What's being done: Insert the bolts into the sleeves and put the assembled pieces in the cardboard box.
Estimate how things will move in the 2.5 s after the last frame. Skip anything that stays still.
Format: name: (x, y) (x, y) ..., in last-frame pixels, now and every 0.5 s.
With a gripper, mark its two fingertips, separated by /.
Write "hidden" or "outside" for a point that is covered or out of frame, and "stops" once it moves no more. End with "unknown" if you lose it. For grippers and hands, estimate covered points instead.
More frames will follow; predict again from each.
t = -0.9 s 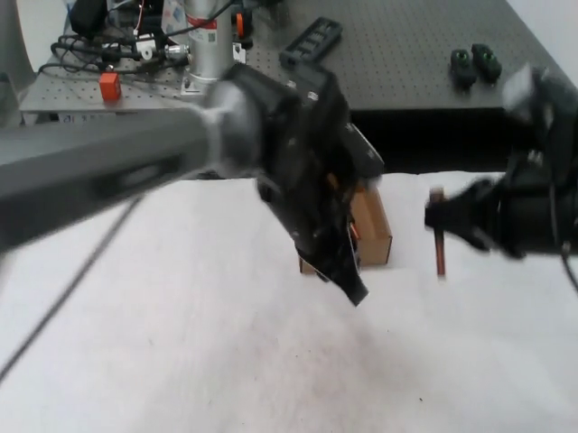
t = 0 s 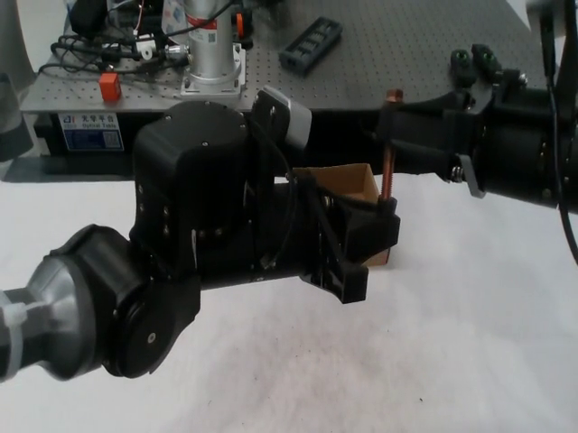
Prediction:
orange bolt: (389, 152) (376, 162) (363, 172) (350, 182) (332, 171) (331, 205)
black sleeve: (384, 224) (373, 209) (362, 194) (350, 179) (332, 167) (331, 198)
left gripper: (396, 234)/(389, 216) (384, 217)/(378, 201) (373, 201)/(367, 185) (362, 185)/(356, 170) (341, 166)/(326, 161) (341, 196)/(324, 194)
right gripper: (380, 132)/(382, 117) (384, 140)/(385, 124) (387, 147)/(389, 131) (390, 155)/(392, 137) (481, 183)/(488, 161) (480, 197)/(486, 171)

